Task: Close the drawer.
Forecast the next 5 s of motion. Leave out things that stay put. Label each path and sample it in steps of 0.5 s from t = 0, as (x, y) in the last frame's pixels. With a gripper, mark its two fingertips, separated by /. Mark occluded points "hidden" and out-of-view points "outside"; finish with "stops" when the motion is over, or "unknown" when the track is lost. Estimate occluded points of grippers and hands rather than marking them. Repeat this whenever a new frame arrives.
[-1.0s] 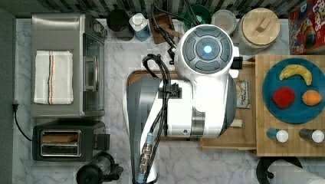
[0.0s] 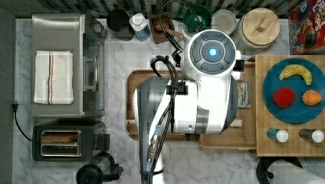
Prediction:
wooden drawer with black handle: (227, 105) (227, 105) (227, 105) (227, 105) (227, 105) (227, 105) (232, 105) (244, 105) (259, 105) (273, 105) (279, 105)
bag of potato chips: (227, 94) (227, 94) (227, 94) (227, 94) (227, 94) (227, 94) (232, 94) (244, 94) (259, 94) hidden hidden
small pale wooden block: (227, 122) (227, 122) (227, 122) (227, 122) (227, 122) (227, 122) (232, 122) (243, 122) (258, 122) hidden hidden
gripper: (203, 82)/(184, 62) (194, 91)/(173, 77) (181, 96)/(162, 87) (159, 98)/(153, 96) (164, 99)/(160, 99) (176, 105)/(173, 105) (192, 108)/(188, 108) (202, 100)/(198, 101) (216, 100)/(212, 101) (235, 107)/(231, 108) (242, 106)/(238, 106)

